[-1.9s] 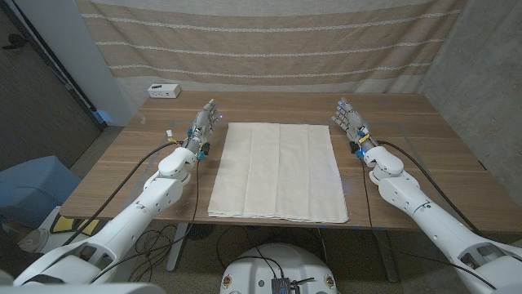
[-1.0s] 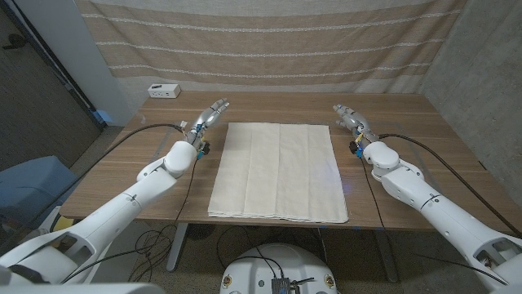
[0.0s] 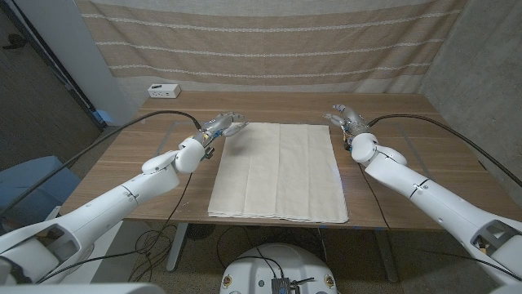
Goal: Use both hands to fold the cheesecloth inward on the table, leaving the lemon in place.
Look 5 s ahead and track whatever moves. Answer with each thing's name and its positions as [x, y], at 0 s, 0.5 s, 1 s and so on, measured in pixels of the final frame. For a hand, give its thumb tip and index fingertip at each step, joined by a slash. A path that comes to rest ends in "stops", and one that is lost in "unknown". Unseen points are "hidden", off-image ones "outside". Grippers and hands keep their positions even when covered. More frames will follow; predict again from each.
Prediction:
cream cheesecloth: [278, 173] [278, 173] [278, 173] [278, 173] [278, 173] [278, 173] [278, 172] [278, 169] [277, 166] [273, 164] [267, 162]
left robot hand: [246, 123]/[245, 119] [247, 130]/[250, 128] [245, 138]/[248, 136] [243, 142]/[246, 140] [240, 144]/[244, 142] [239, 144]/[243, 142] [241, 143]/[245, 142] stops
right robot hand: [324, 116]/[333, 106] [318, 119]/[328, 109] [317, 124]/[326, 114] [318, 129]/[325, 122] [321, 131]/[324, 127] [320, 131]/[322, 128] [315, 124]/[318, 122] [308, 115]/[310, 113] [296, 106]/[298, 104] [283, 101]/[283, 98] [264, 95]/[264, 93]

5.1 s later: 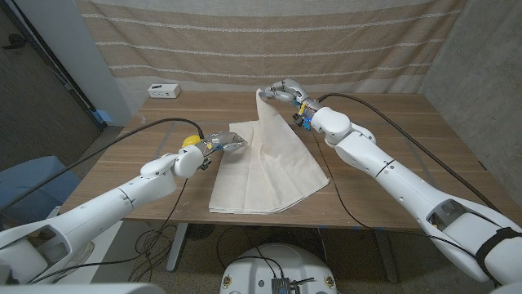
cream cheesecloth: [266, 162] [260, 162] [259, 162] [260, 160] [265, 159] [265, 163] [262, 166] [258, 165] [252, 162] [252, 164] [253, 167]
right robot hand: [260, 94]/[260, 91] [247, 95]/[248, 93] [254, 91]/[255, 88] [275, 83]/[276, 81] [290, 83]/[291, 80] [278, 100]/[279, 96] [259, 110]/[260, 107] [242, 106]/[242, 103] [211, 104]/[212, 100] [227, 115]/[231, 110] [242, 126]/[250, 120]

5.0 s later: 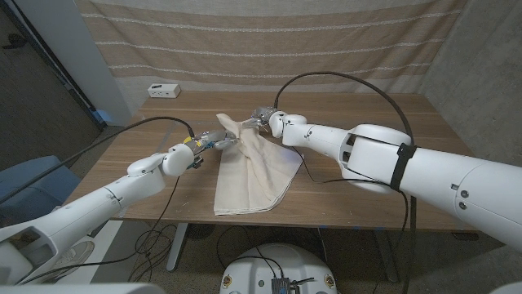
left robot hand: [235, 142]/[238, 140] [230, 135]/[233, 133] [225, 128]/[229, 126] [225, 131]/[229, 128] [229, 133]/[233, 132] [234, 134]/[239, 133] stops
right robot hand: [242, 126]/[250, 120] [256, 120]/[263, 114] [269, 114]/[276, 107] [283, 118]/[292, 111] [294, 130]/[304, 121] [301, 145]/[311, 135] [297, 154]/[308, 148] [292, 159]/[303, 154] [297, 161]/[302, 156] [298, 160]/[302, 155] [301, 148]/[305, 143]

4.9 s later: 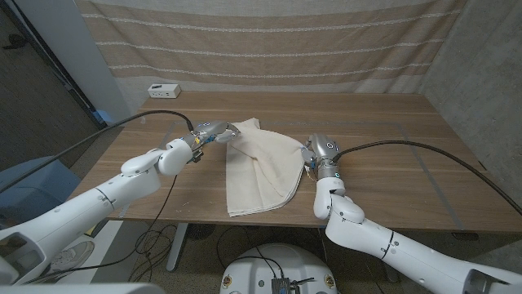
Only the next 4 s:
cream cheesecloth: [260, 167] [260, 166] [256, 167] [252, 167] [249, 166] stops
left robot hand: [236, 134]/[241, 132] [238, 133]/[243, 132] [241, 111]/[241, 101] [234, 91]/[235, 75] [232, 86]/[233, 69] [232, 84]/[233, 66] [233, 84]/[234, 67] [234, 91]/[235, 75] [231, 102]/[234, 88]
right robot hand: [303, 149]/[307, 145] [297, 144]/[300, 139] [283, 142]/[284, 137] [271, 147]/[272, 141] [259, 160]/[257, 151] [251, 170]/[248, 163] [251, 167]/[246, 164] [263, 142]/[260, 138] [276, 126]/[273, 117]

